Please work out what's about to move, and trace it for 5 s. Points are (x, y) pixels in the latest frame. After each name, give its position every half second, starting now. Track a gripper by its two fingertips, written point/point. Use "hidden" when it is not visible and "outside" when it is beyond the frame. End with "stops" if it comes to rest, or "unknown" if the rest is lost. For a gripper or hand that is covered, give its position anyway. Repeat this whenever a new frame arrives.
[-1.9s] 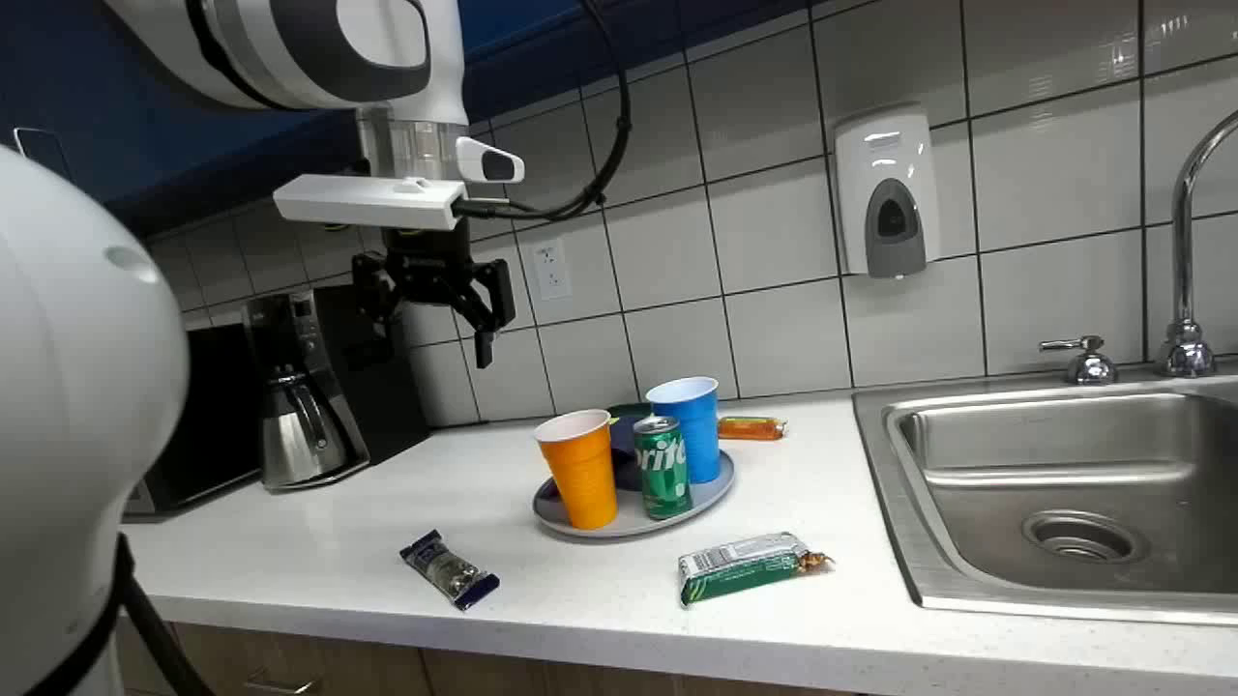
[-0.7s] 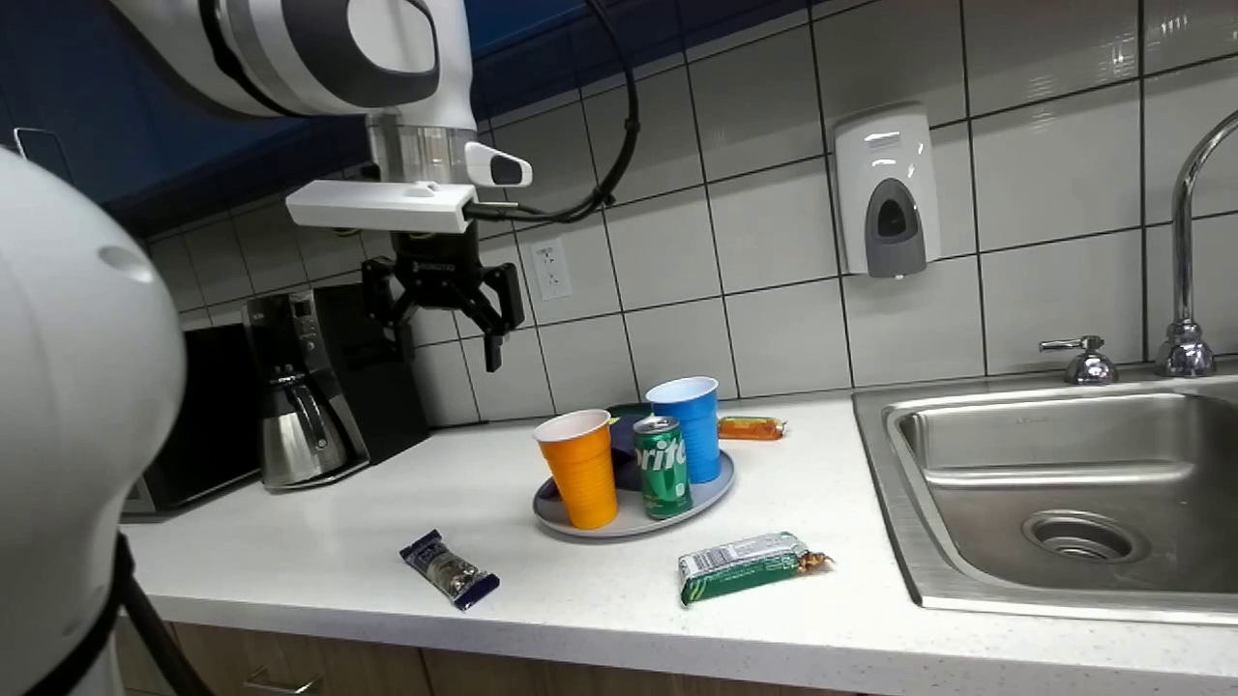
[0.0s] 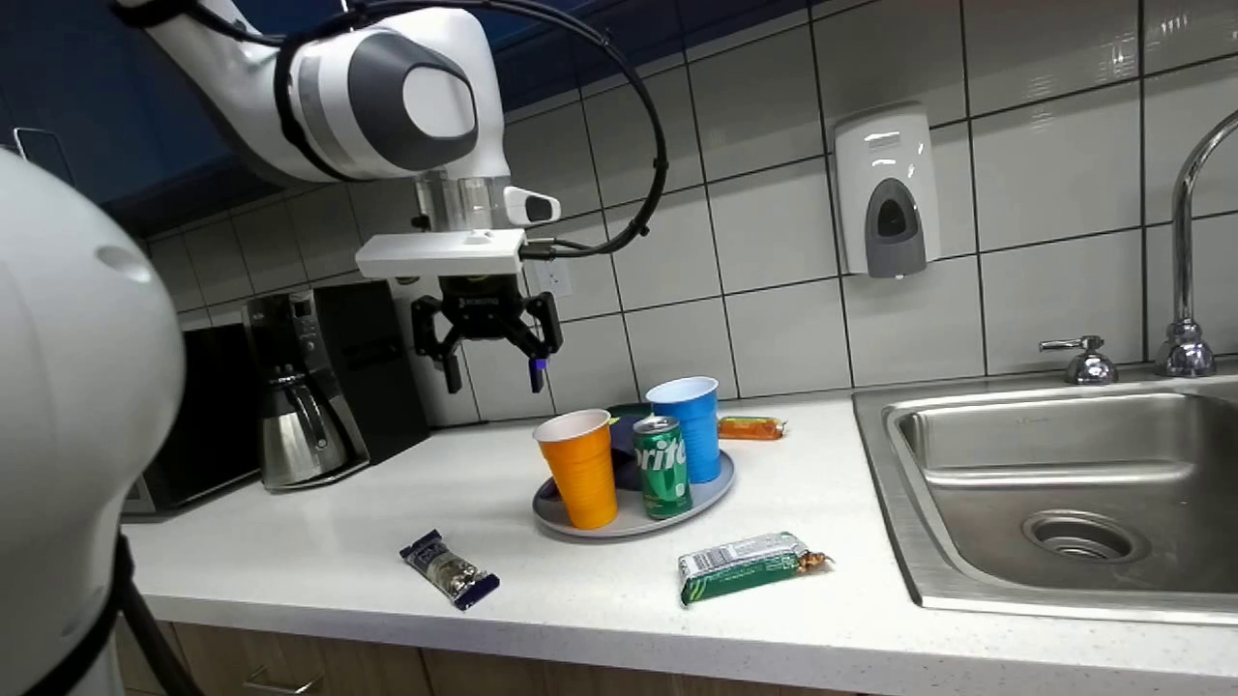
orange plastic cup: (578, 468) (578, 468) (578, 468) (579, 466) (582, 460) (579, 457) (563, 436) (533, 425) (504, 431) (494, 448) (492, 454)
gripper: (536, 388)/(459, 391) (565, 403)/(493, 410) (569, 424)/(499, 431) (561, 438)/(510, 443) (548, 443)/(539, 444) (551, 429)/(547, 429) (534, 407)/(530, 408) (504, 397)/(500, 397) (474, 406)/(470, 407) (461, 430)/(458, 431) (463, 437)/(460, 439)

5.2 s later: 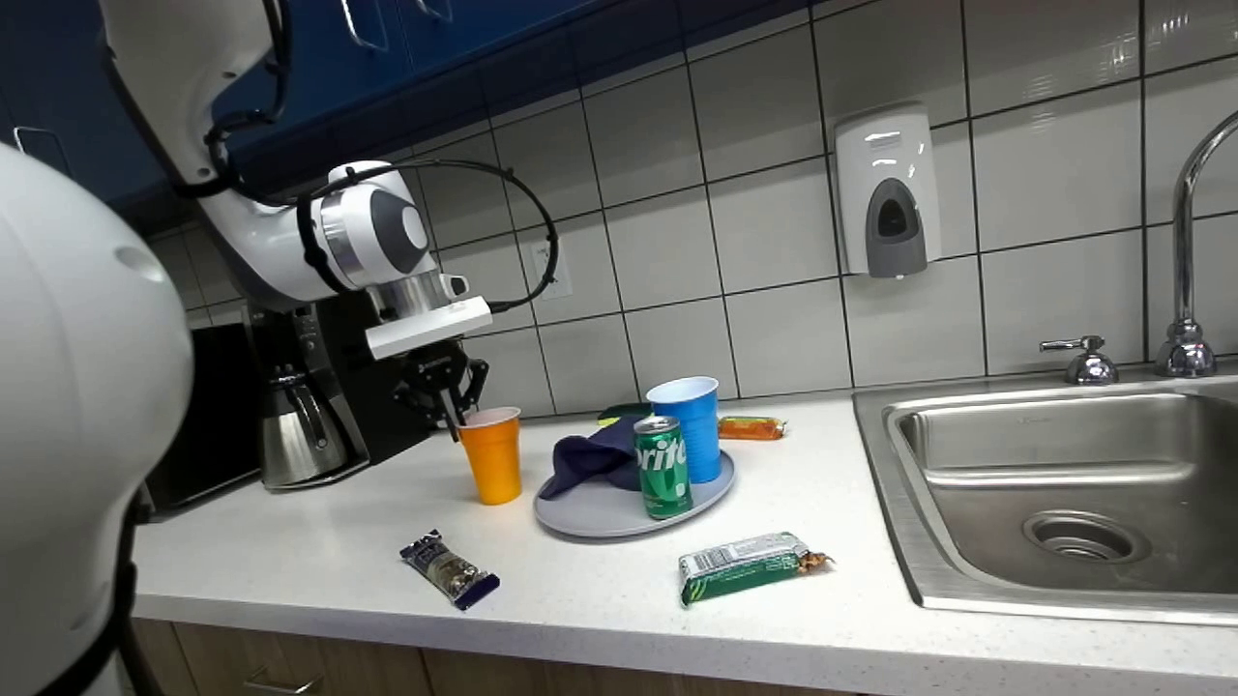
gripper: (464, 434)/(457, 437) (479, 419)/(438, 436) (481, 386)/(419, 408) (496, 359)/(432, 379) (549, 344)/(482, 362) (592, 343)/(520, 354) (637, 350)/(561, 360) (639, 356)/(564, 366) (648, 386)/(573, 394) (676, 411)/(602, 419) (689, 425)/(615, 433)

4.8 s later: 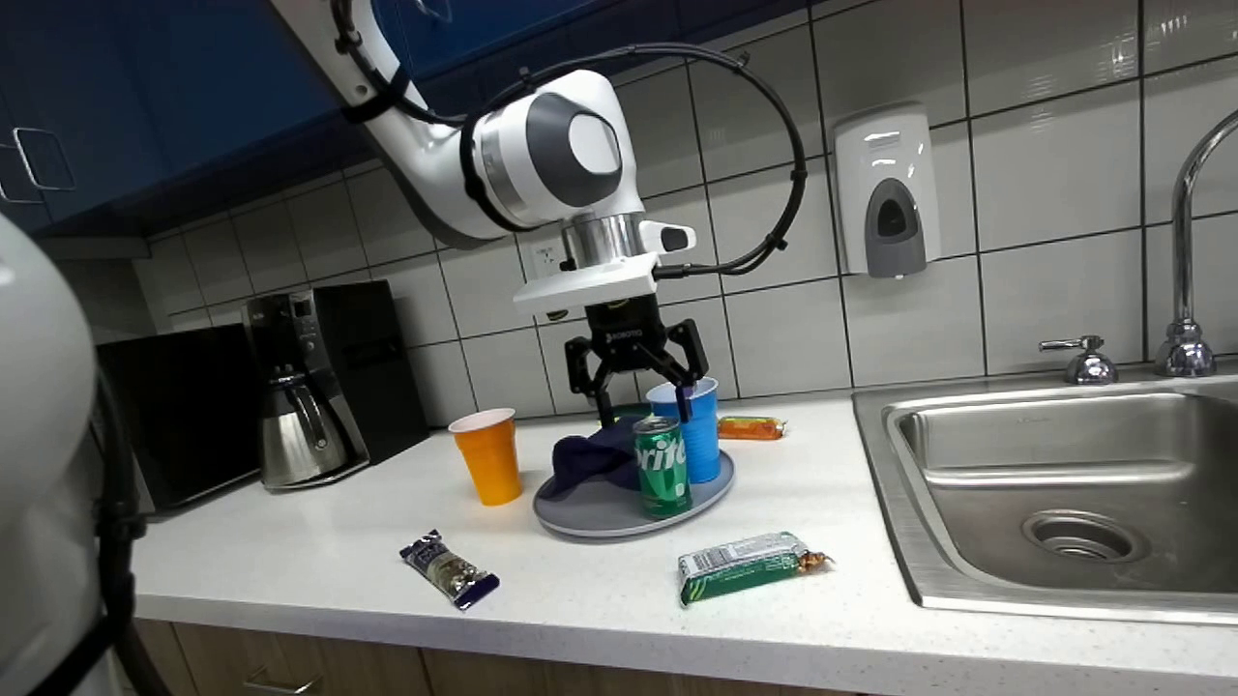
gripper: (686, 420)/(612, 427) (693, 430)/(619, 438) (695, 435)/(623, 442) (685, 446)/(636, 451) (683, 446)/(636, 450) (685, 427)/(637, 432) (683, 418)/(636, 423) (683, 417)/(636, 423) (683, 414)/(636, 419) (681, 398)/(634, 404) (684, 394)/(622, 402)

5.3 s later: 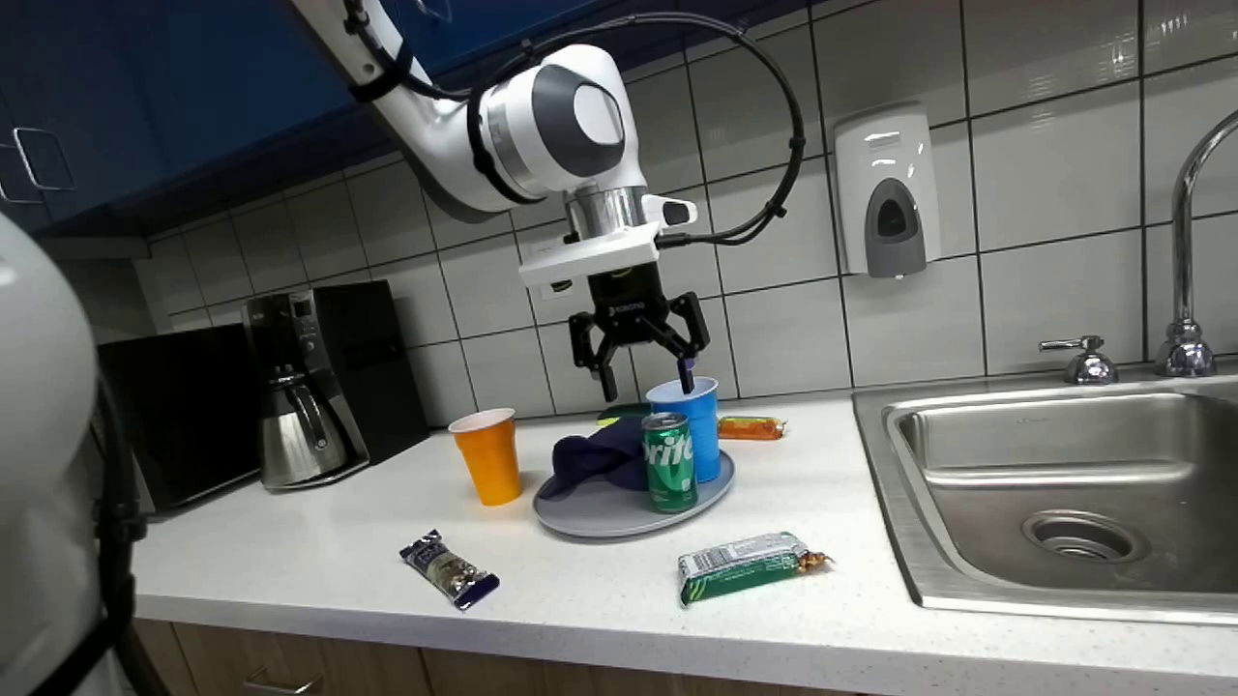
green Sprite can: (669, 462) (669, 462) (669, 462) (669, 462) (669, 462) (669, 462) (669, 462) (664, 455) (656, 438) (650, 415) (643, 406)
gripper: (688, 392)/(615, 401) (693, 408)/(621, 417) (699, 429)/(627, 436) (701, 439)/(630, 446) (703, 447)/(631, 453) (703, 448)/(633, 454) (694, 455)/(647, 460) (689, 453)/(642, 458) (682, 429)/(636, 435) (674, 408)/(627, 414) (664, 397)/(616, 403)

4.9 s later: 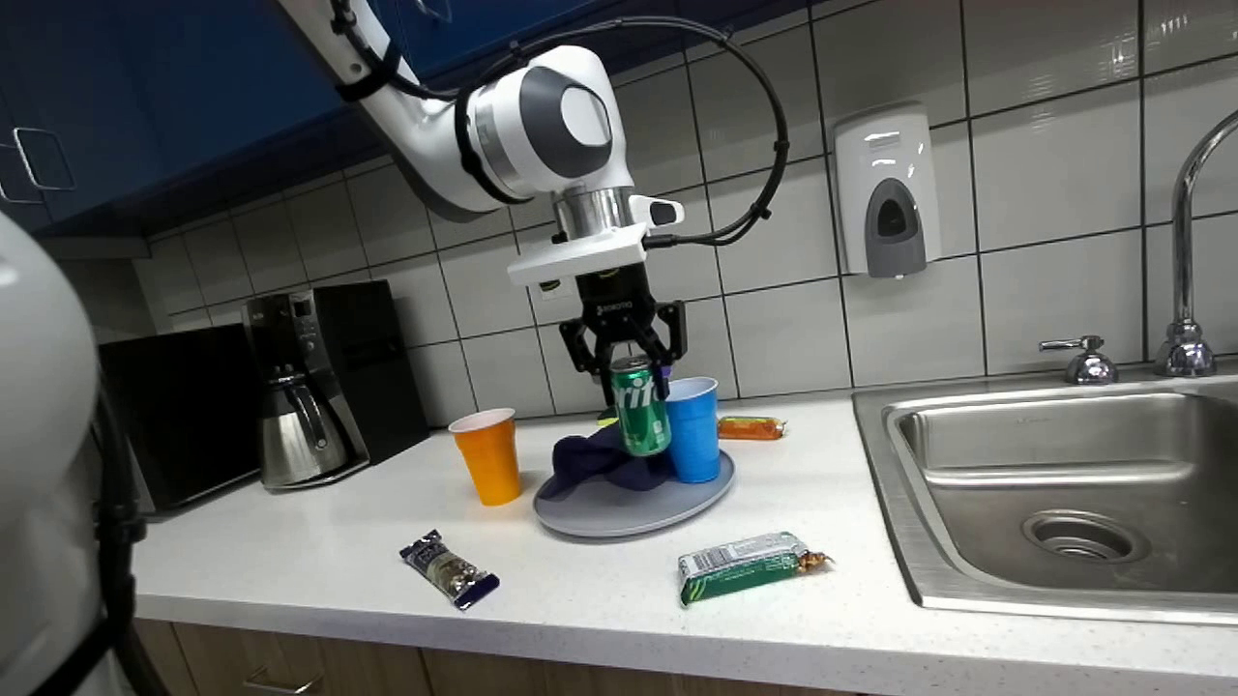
green Sprite can: (640, 406) (664, 402) (703, 416) (743, 430) (771, 445) (783, 456) stops
gripper: (664, 398)/(616, 404) (687, 395)/(638, 400) (734, 399)/(682, 403) (777, 422)/(723, 425) (799, 441)/(747, 443) (811, 452)/(759, 454) (817, 455)/(760, 457) (827, 435)/(750, 439) (798, 378)/(724, 387) (760, 357)/(690, 368) (740, 366)/(673, 375)

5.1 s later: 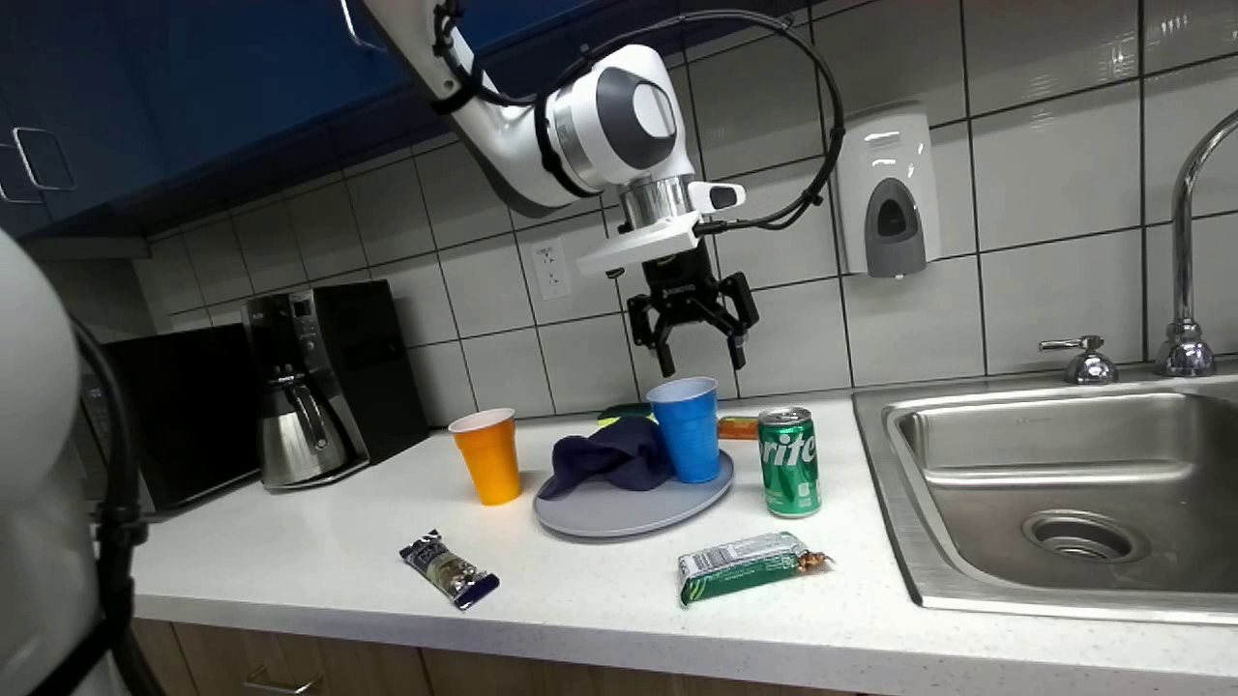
blue plastic cup: (687, 429) (687, 429) (687, 429) (687, 429) (687, 430) (687, 431) (684, 433) (680, 428) (690, 414) (716, 404) (752, 400)
gripper: (739, 368)/(673, 377) (745, 387)/(679, 395) (746, 392)/(680, 399) (746, 397)/(680, 404) (747, 410)/(683, 416) (731, 423)/(703, 425) (715, 421)/(712, 421) (707, 415)/(704, 415) (714, 401)/(711, 401) (743, 390)/(739, 390) (781, 388)/(778, 388)

